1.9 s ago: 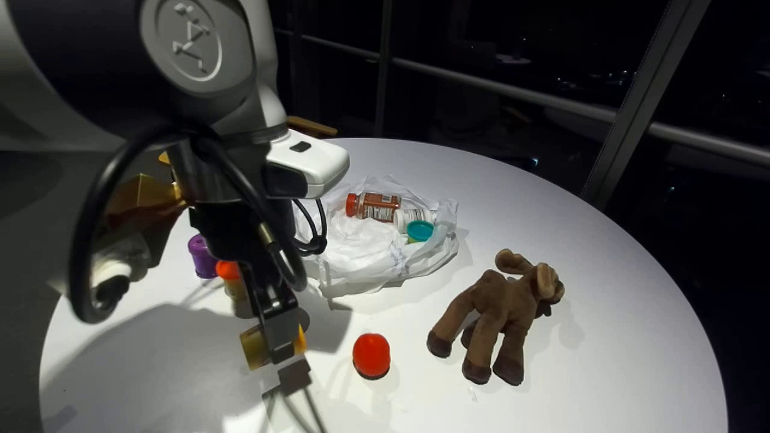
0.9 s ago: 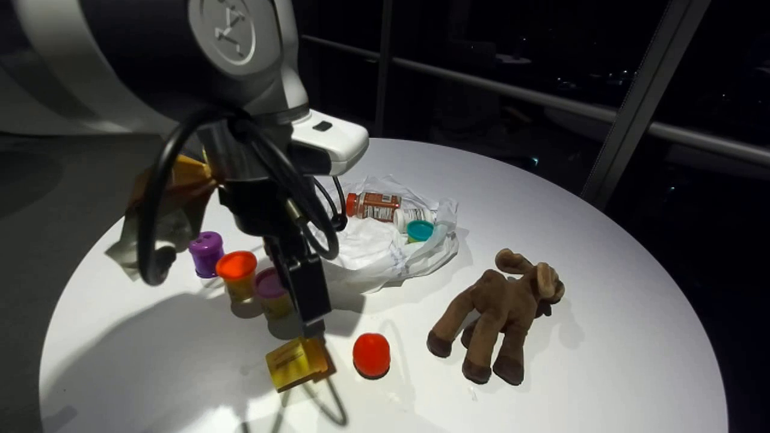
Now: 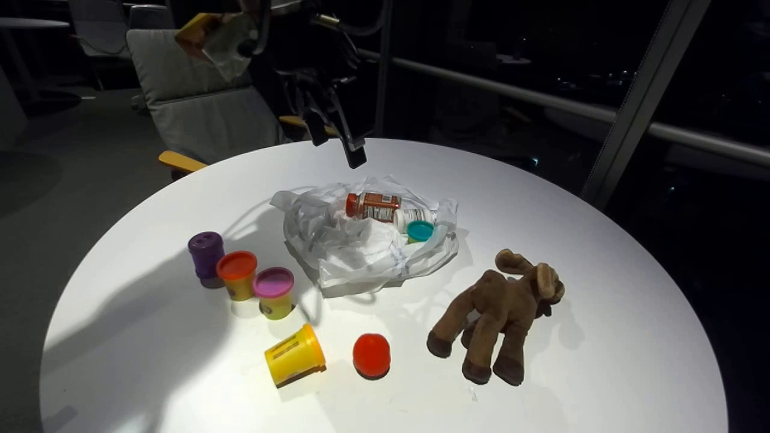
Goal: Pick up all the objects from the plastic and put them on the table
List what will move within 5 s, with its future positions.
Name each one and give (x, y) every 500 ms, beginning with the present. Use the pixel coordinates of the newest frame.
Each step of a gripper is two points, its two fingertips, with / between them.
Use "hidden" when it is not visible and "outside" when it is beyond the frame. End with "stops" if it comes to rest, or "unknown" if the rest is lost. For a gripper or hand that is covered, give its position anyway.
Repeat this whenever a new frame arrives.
play-dough tub with teal lid: (419, 235) (419, 235) (419, 235) (419, 235) (419, 235) (421, 236) (421, 235) (421, 234) (402, 207) (324, 200) (212, 215)
gripper: (358, 163)/(323, 144) (373, 197)/(341, 177) (389, 223)/(365, 199) (405, 235)/(389, 208) (415, 240)/(405, 212) (420, 243)/(412, 215) (418, 241)/(414, 224) (418, 241)/(415, 225) (408, 213)/(405, 197) (347, 181)/(343, 163) (223, 214)/(212, 193)

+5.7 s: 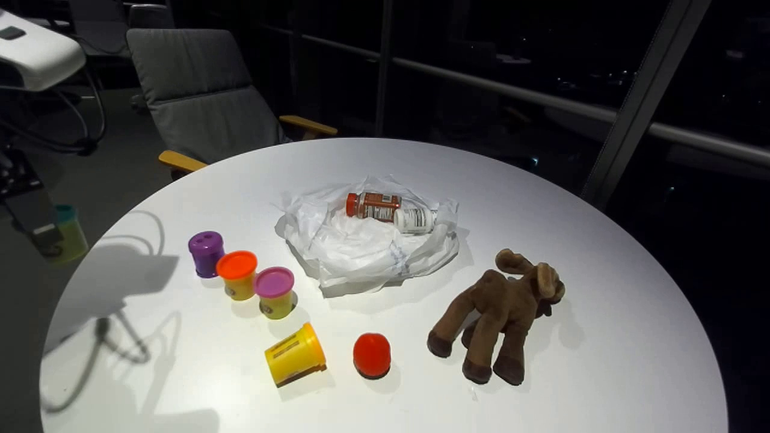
play-dough tub with teal lid: (63, 235) (116, 260) (170, 286) stops
white pill bottle: (414, 220) (414, 220) (414, 220) (414, 220) (414, 220) (414, 220) (414, 220) (414, 220) (414, 220) (414, 220) (416, 188)
gripper: (50, 240)/(30, 218) (122, 285)/(104, 263) (165, 294)/(148, 269) (195, 237)/(166, 198) (287, 192)/(255, 161) (368, 202)/(340, 174) (408, 213)/(386, 186) (413, 222)/(395, 196) (423, 229)/(407, 204) (421, 230)/(412, 215) (425, 204)/(418, 190)

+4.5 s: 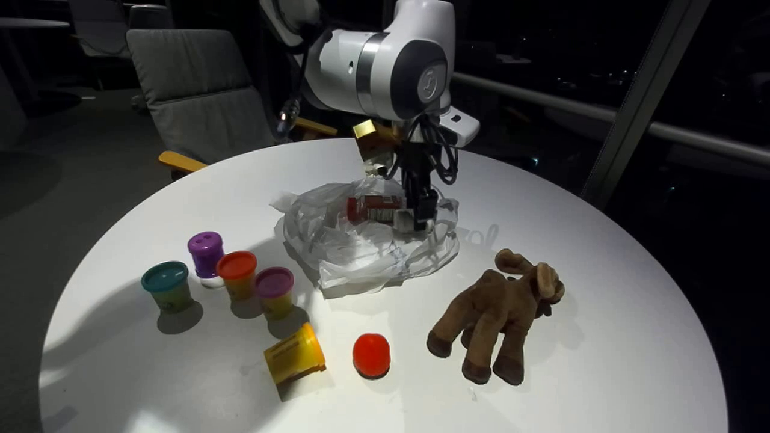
white pill bottle: (414, 220) (416, 186) (354, 179) (360, 234) (393, 275) (411, 293) (425, 324) stops
gripper: (420, 230)/(413, 216) (425, 200)/(418, 185) (367, 180)/(355, 164) (362, 246)/(343, 227) (421, 291)/(396, 272) (422, 298)/(402, 280) (438, 327)/(418, 311) (444, 321)/(414, 300) (421, 189)/(390, 170) (366, 193)/(350, 168) (383, 211)/(369, 186)

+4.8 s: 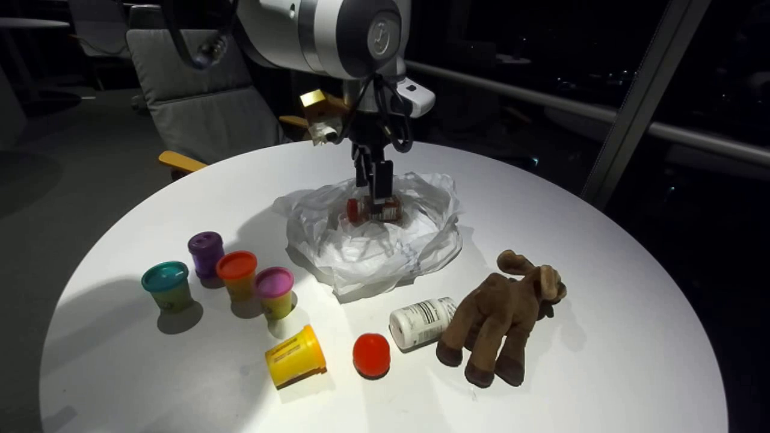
spice bottle with red cap: (375, 209) (375, 209) (375, 209) (374, 209) (372, 184) (366, 164) (320, 214) (255, 295) (277, 318) (307, 369) (335, 390)
gripper: (376, 213)/(362, 188) (389, 201)/(375, 177) (384, 210)/(372, 188) (379, 213)/(373, 201) (380, 191)/(372, 180) (368, 161)/(358, 149) (361, 185)/(350, 173) (273, 289)/(272, 261) (284, 332)/(286, 292) (313, 386)/(309, 341) outside/(327, 393)

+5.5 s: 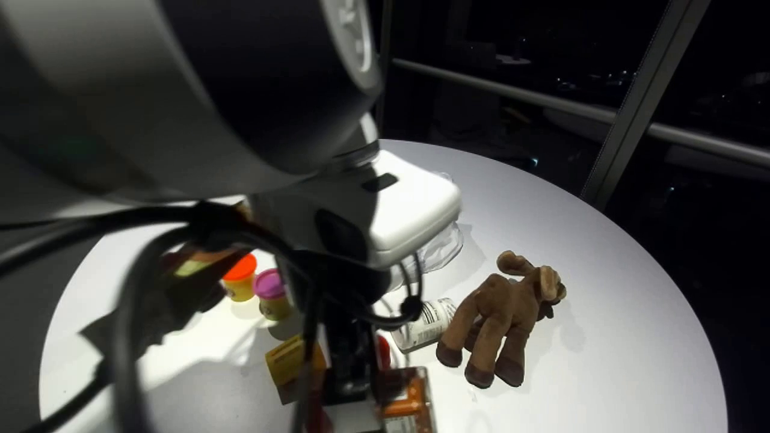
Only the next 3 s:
spice bottle with red cap: (365, 409) (501, 378) (478, 390) (479, 396) (446, 420) (446, 413) (445, 407)
gripper: (372, 428)/(371, 380) (509, 396)/(496, 353) (486, 408)/(469, 366) (493, 413)/(473, 372) outside/(438, 400) (466, 415)/(434, 354) (485, 344)/(441, 298)

